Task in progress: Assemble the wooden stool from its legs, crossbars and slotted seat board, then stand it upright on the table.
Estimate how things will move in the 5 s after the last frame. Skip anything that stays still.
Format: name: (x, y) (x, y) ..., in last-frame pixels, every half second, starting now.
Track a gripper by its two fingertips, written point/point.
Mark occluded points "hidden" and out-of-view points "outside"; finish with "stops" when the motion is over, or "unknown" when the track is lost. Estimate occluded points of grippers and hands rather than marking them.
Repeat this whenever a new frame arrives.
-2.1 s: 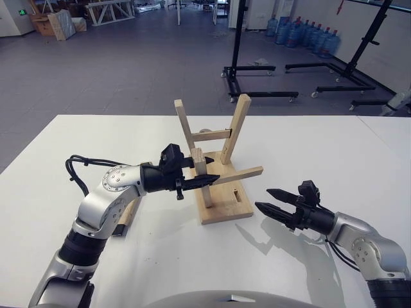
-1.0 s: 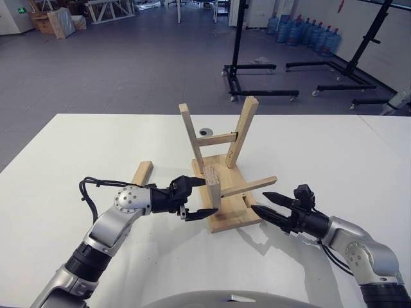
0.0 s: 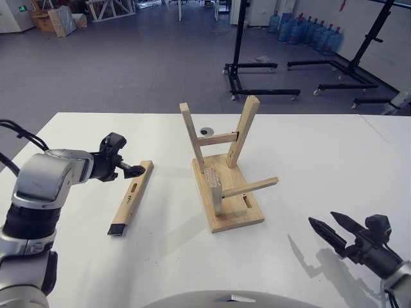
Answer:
slotted wooden leg with black tip: (131, 198) (131, 198) (131, 198) (130, 198) (129, 185) (130, 155) (160, 120) (198, 83) (231, 56) (240, 64) (242, 65)
left gripper: (122, 160)/(145, 169) (116, 182)/(137, 190) (117, 204)/(138, 210) (120, 207)/(134, 211) (119, 194)/(131, 198) (119, 164)/(132, 168) (149, 136)/(160, 143) (186, 109)/(195, 119) (218, 88)/(226, 102) (223, 95)/(233, 110) (224, 96)/(233, 112)
right gripper: (331, 212)/(308, 218) (322, 220)/(299, 223) (307, 212)/(286, 219) (299, 208)/(280, 216) (299, 208)/(280, 215) (302, 206)/(283, 213) (286, 149)/(277, 147) (265, 79)/(269, 65) (244, 20)/(259, 0) (229, 16)/(251, 0) (229, 21)/(244, 5)

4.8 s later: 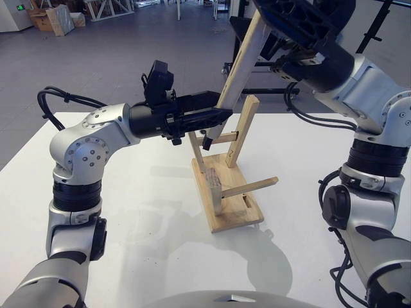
wooden stool frame: (226, 173) (226, 173) (226, 173) (226, 173) (224, 172) (220, 171) (215, 170) (211, 169) (209, 169) stops
slotted wooden leg with black tip: (242, 65) (242, 65) (287, 77) (333, 89) (348, 108) (321, 136) (293, 165) (275, 181) (273, 181) (269, 183) (264, 182)
left gripper: (224, 96)/(233, 112) (224, 96)/(233, 112) (171, 59)/(186, 69) (118, 22)/(139, 26) (95, 10)/(117, 10) (115, 35)/(135, 36) (135, 60)/(153, 61) (149, 74)/(165, 76) (152, 74)/(168, 76) (155, 76)/(170, 78) (160, 75)/(176, 79)
right gripper: (230, 18)/(249, 0) (229, 26)/(236, 13) (274, 44)/(275, 42) (319, 62)/(314, 70) (334, 85)/(327, 100) (306, 116)/(302, 132) (278, 146)/(278, 164) (260, 164)/(262, 183) (257, 165)/(259, 182) (255, 166)/(256, 184) (249, 166)/(250, 183)

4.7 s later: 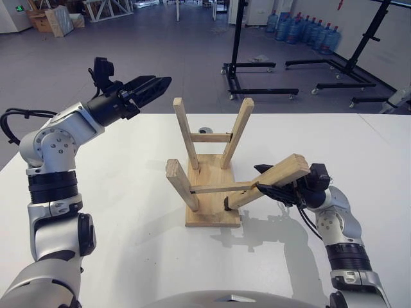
wooden stool frame: (209, 169) (206, 168) (202, 167) (198, 166) (193, 161) (190, 153) (190, 139) (190, 139) (188, 141) stops
slotted wooden leg with black tip: (268, 183) (261, 181) (253, 179) (245, 178) (235, 175) (223, 168) (212, 151) (211, 151) (209, 154) (208, 152) (205, 154)
left gripper: (157, 76)/(171, 78) (162, 75)/(179, 79) (167, 73)/(186, 80) (172, 72)/(193, 80) (173, 50)/(202, 59) (179, 46)/(208, 45) (196, 102)/(200, 61) (193, 125)/(194, 90) (207, 136)/(209, 107) (197, 117)/(197, 86) (202, 128)/(204, 105)
right gripper: (254, 166)/(256, 184) (246, 165)/(247, 183) (238, 164)/(238, 182) (231, 164)/(230, 180) (221, 161)/(219, 177) (211, 155)/(208, 171) (203, 139)/(198, 152) (203, 139)/(196, 153) (201, 141)/(194, 155) (199, 140)/(192, 153) (197, 140)/(190, 154)

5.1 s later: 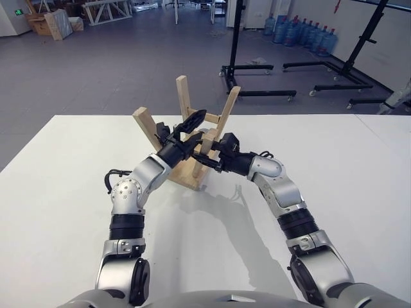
wooden stool frame: (185, 140) (180, 141) (182, 154) (183, 156) (183, 151) (182, 145) (180, 147) (179, 151) (178, 150) (176, 149) (173, 147)
slotted wooden leg with black tip: (204, 154) (204, 155) (213, 166) (215, 168) (209, 164) (202, 160) (203, 162) (204, 165) (203, 165) (202, 162) (200, 160)
left gripper: (204, 132)/(206, 110) outside (84, 112)/(111, 121) (100, 122)/(126, 132) (122, 130)/(148, 141) (144, 137)/(171, 150) (105, 91)/(134, 105) (87, 101)/(114, 111) (120, 129)/(140, 144) (116, 130)/(138, 144) (112, 132)/(136, 144)
right gripper: (196, 141)/(190, 154) (194, 142)/(188, 156) (202, 153)/(197, 168) (203, 155)/(198, 170) (198, 152)/(192, 166) (192, 148)/(186, 161) (193, 150)/(187, 164) (193, 153)/(187, 167) (193, 153)/(187, 167) (191, 151)/(185, 165) (189, 150)/(183, 163)

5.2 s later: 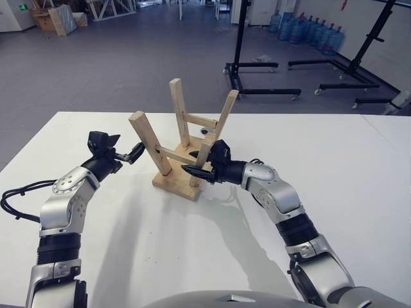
wooden stool frame: (182, 145) (186, 145) (187, 145) (187, 145) (186, 148) (186, 151) (224, 154) stops
slotted wooden leg with black tip: (203, 159) (211, 159) (215, 158) (214, 158) (191, 164) (159, 171) (185, 169) stops
left gripper: (120, 135)/(145, 142) (125, 134)/(147, 143) (128, 137)/(146, 156) (133, 126)/(154, 146) (141, 111)/(164, 125) (149, 101)/(171, 110) (200, 98)/(216, 110) (90, 0)/(116, 0) (121, 48)/(140, 56) (151, 97)/(165, 113) (182, 145)/(189, 169)
right gripper: (189, 153)/(181, 166) (201, 151)/(189, 170) (244, 158)/(231, 181) (255, 138)/(238, 158) (227, 142)/(209, 167) (209, 162)/(193, 199) (332, 38)/(328, 65) (335, 78)/(337, 98) (309, 100)/(310, 120) (283, 122)/(283, 142) (258, 144)/(256, 164)

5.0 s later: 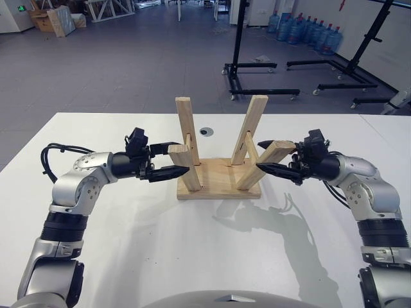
wooden stool frame: (224, 154) (225, 156) (228, 172) (230, 176) (230, 175) (229, 175) (229, 175) (229, 175) (228, 175) (228, 175) (223, 142)
slotted wooden leg with black tip: (185, 167) (184, 169) (190, 160) (193, 154) (193, 153) (192, 153) (192, 153) (192, 153) (191, 153) (191, 152) hidden
left gripper: (182, 145)/(189, 169) (182, 153)/(191, 164) (187, 137)/(192, 136) (189, 133)/(193, 123) (173, 112)/(178, 96) (102, 156)/(116, 163) (124, 175)/(139, 196) (172, 183)/(185, 216) (185, 190)/(194, 215) (188, 197)/(194, 209) (177, 141)/(180, 133)
right gripper: (258, 144)/(256, 164) (258, 152)/(257, 163) (247, 136)/(245, 135) (246, 132)/(242, 124) (265, 113)/(262, 93) (338, 196)/(322, 202) (323, 204)/(308, 224) (283, 187)/(273, 215) (274, 188)/(264, 211) (272, 194)/(261, 209) (268, 146)/(263, 141)

